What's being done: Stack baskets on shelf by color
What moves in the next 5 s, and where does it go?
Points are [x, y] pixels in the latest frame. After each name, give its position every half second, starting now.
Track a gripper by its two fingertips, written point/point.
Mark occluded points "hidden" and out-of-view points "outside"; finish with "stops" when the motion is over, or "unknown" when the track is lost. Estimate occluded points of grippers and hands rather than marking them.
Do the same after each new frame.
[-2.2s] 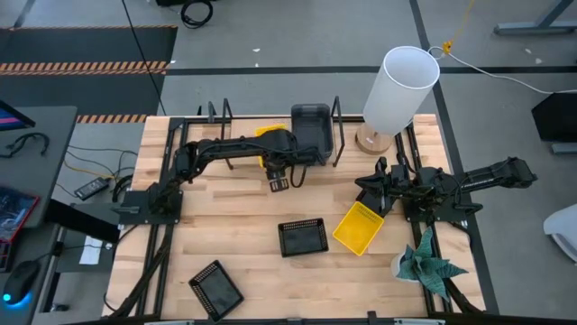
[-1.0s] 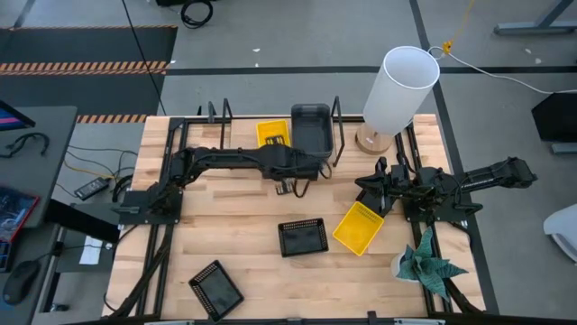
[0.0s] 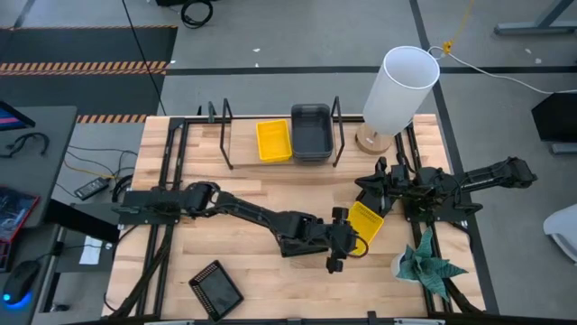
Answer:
yellow basket: [358, 228] [358, 228] [357, 229] [346, 225] [319, 212] [283, 182] [268, 151] [272, 134] [271, 131] [270, 128] [271, 135]
robot's left gripper: [359, 233]/[358, 247] [349, 236]/[346, 248] [342, 240]/[341, 245] [348, 248]/[348, 249] [311, 234]/[311, 235] [281, 205]/[281, 206] [267, 171]/[267, 172] [271, 155]/[271, 155] [270, 144]/[270, 145] [271, 145]/[271, 147] [272, 147]/[275, 154]

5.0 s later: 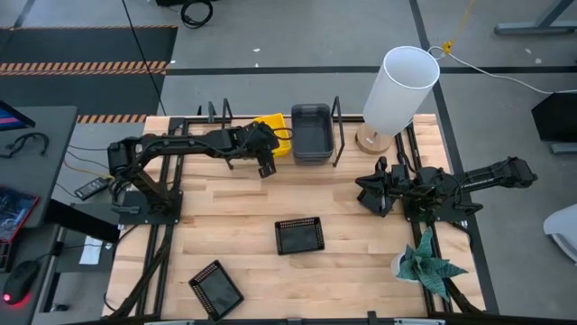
robot's left gripper: [272, 147]/[275, 154] [273, 160]/[273, 163] [272, 157]/[273, 164] [280, 153]/[282, 165] [272, 172]/[275, 180] [248, 176]/[249, 178] [232, 178]/[232, 180] [226, 186]/[226, 187] [222, 191]/[222, 192] stops
robot's right gripper: [355, 181]/[355, 180] [355, 181]/[355, 180] [355, 181]/[355, 180] [355, 181]/[355, 180] [355, 181]/[355, 180] [355, 182]/[355, 180] [355, 182]/[355, 180] [367, 167]/[367, 166] [337, 182]/[337, 181] [348, 200]/[350, 197] [364, 209]/[368, 202]

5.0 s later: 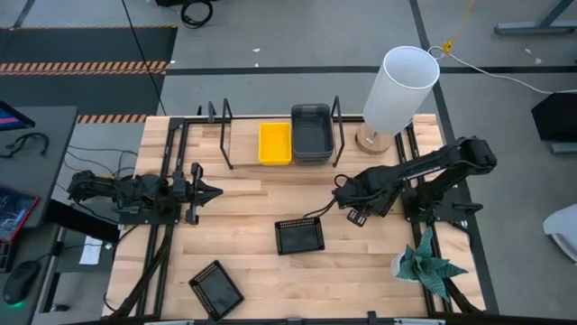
black mesh basket: [380, 192] [378, 194] [376, 195] [368, 198] [335, 210] [307, 233] [301, 235] [305, 238] stops
robot's right gripper: [364, 209]/[368, 202] [361, 208]/[365, 202] [360, 208]/[361, 207] [349, 211]/[349, 211] [312, 216]/[312, 216] [288, 230]/[288, 230] [274, 230]/[274, 230] [284, 235]/[284, 235] [285, 234]/[288, 233] [281, 233]/[289, 231] [232, 231]/[237, 225]

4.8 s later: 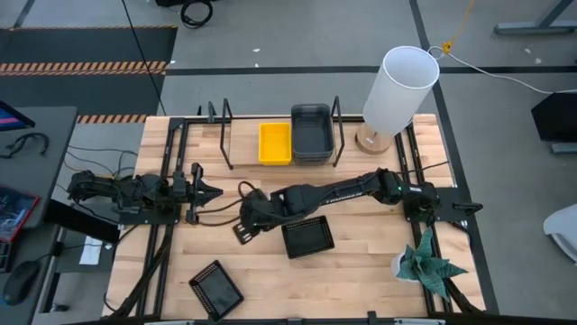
robot's left gripper: [223, 191]/[223, 193] [223, 191]/[223, 193] [224, 191]/[224, 194] [224, 192]/[224, 193] [224, 192]/[224, 193] [224, 192]/[224, 193] [224, 191]/[224, 193] [224, 192]/[224, 193] [225, 200]/[224, 200] [237, 225]/[237, 226] [228, 258]/[228, 259]
robot's right gripper: [247, 229]/[254, 225] [218, 249]/[223, 242] [221, 262]/[225, 256] [247, 219]/[250, 211] [275, 165]/[277, 155] [290, 166]/[292, 157] [306, 180]/[308, 172] [333, 188]/[333, 180] [359, 188]/[357, 180] [368, 196]/[365, 188] [366, 190]/[364, 182]

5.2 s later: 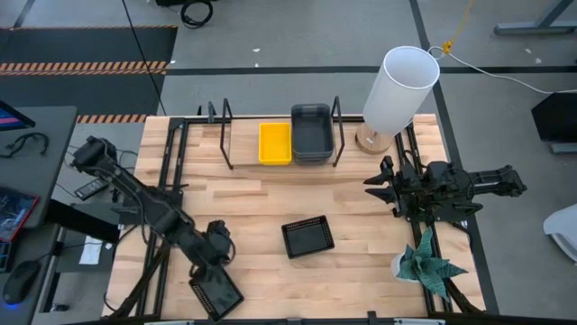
black mesh basket: [216, 291] [216, 291] [216, 291] [217, 291] [217, 293] [227, 287] [250, 268] [293, 238] [305, 235] [303, 241] [302, 242]
robot's left gripper: [229, 261]/[229, 264] [231, 268]/[228, 280] [228, 273]/[225, 282] [228, 275]/[225, 283] [228, 275]/[225, 282] [226, 278]/[225, 280] [249, 251]/[249, 251] [296, 220]/[296, 221] [303, 224]/[303, 224] [292, 230]/[292, 231] [293, 224]/[292, 235]

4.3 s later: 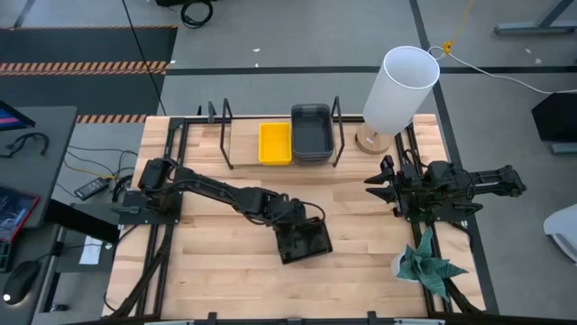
black mesh basket: [304, 241] [302, 241] [301, 242] [294, 238] [287, 234] [266, 213] [246, 191] [240, 181] [242, 170] [244, 157] [244, 148]
black mesh basket: [304, 242] [302, 242] [301, 243] [294, 239] [287, 235] [266, 213] [246, 192] [240, 182] [242, 171] [244, 158] [244, 149]
black mesh basket: [304, 241] [302, 241] [301, 242] [294, 237] [287, 233] [266, 212] [246, 190] [240, 180] [242, 170] [244, 156] [244, 147]
robot's left gripper: [297, 229]/[297, 230] [290, 228]/[291, 235] [290, 240]/[284, 250] [285, 248]/[273, 258] [281, 249]/[276, 253] [260, 235]/[260, 236] [241, 212]/[241, 213] [242, 201]/[242, 202] [245, 190]/[245, 191] [245, 176]/[245, 177] [246, 165]/[246, 167]

